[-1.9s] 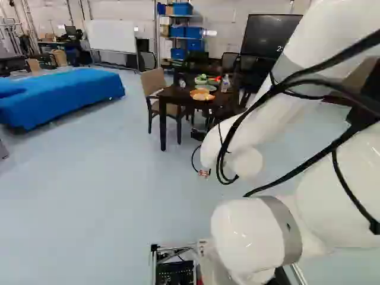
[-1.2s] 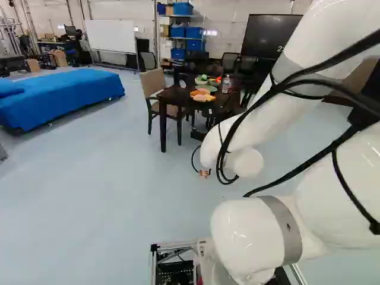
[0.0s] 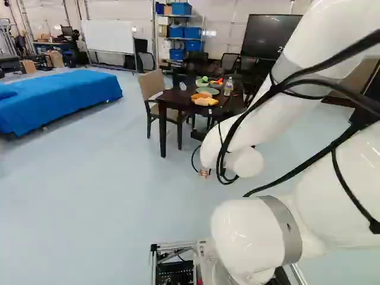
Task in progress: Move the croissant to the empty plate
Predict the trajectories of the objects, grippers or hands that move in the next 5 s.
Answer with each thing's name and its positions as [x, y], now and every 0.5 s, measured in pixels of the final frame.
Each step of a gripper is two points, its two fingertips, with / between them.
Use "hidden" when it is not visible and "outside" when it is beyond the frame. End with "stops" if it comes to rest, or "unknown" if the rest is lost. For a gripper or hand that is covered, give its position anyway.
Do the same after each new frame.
golden brown croissant: [198, 96] [201, 98] [204, 100] [208, 102] [212, 104] [211, 106] [203, 109] [194, 111] [188, 114] [188, 117] [189, 118]

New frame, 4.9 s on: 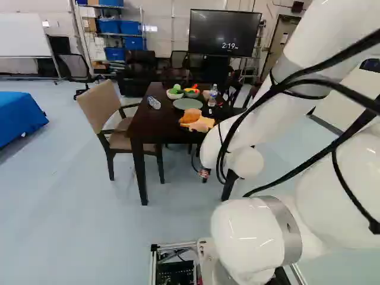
robot's right gripper: [196, 131]/[222, 130] [196, 131]/[222, 130] [195, 122]/[220, 122] [190, 111]/[214, 111] [185, 103]/[209, 103] [183, 103]/[206, 103] [182, 103]/[204, 105] [180, 103]/[201, 106] [180, 104]/[201, 109] [181, 105]/[202, 112] [182, 105]/[203, 114]

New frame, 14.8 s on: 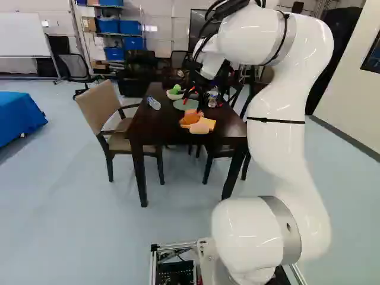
golden brown croissant: [189, 119] [189, 119] [189, 119] [189, 119] [189, 119] [188, 119] [188, 119] [188, 119] [188, 119] [188, 115] [188, 109]
robot's right gripper: [185, 106]/[195, 117] [184, 109]/[194, 120] [184, 112]/[194, 122] [184, 114]/[194, 124] [184, 114]/[194, 124] [185, 116]/[193, 124] [185, 117]/[192, 123] [186, 118]/[191, 122] [186, 118]/[191, 122] [186, 113]/[191, 118] [187, 107]/[192, 112]

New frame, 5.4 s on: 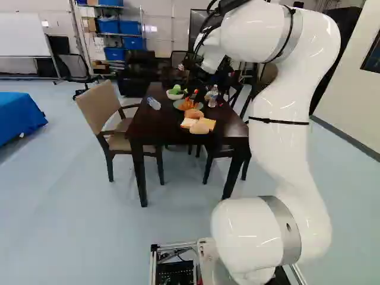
golden brown croissant: [188, 105] [188, 98] [189, 95] stops
robot's right gripper: [187, 104]/[192, 109] [187, 96]/[192, 101] [187, 92]/[192, 98] stops

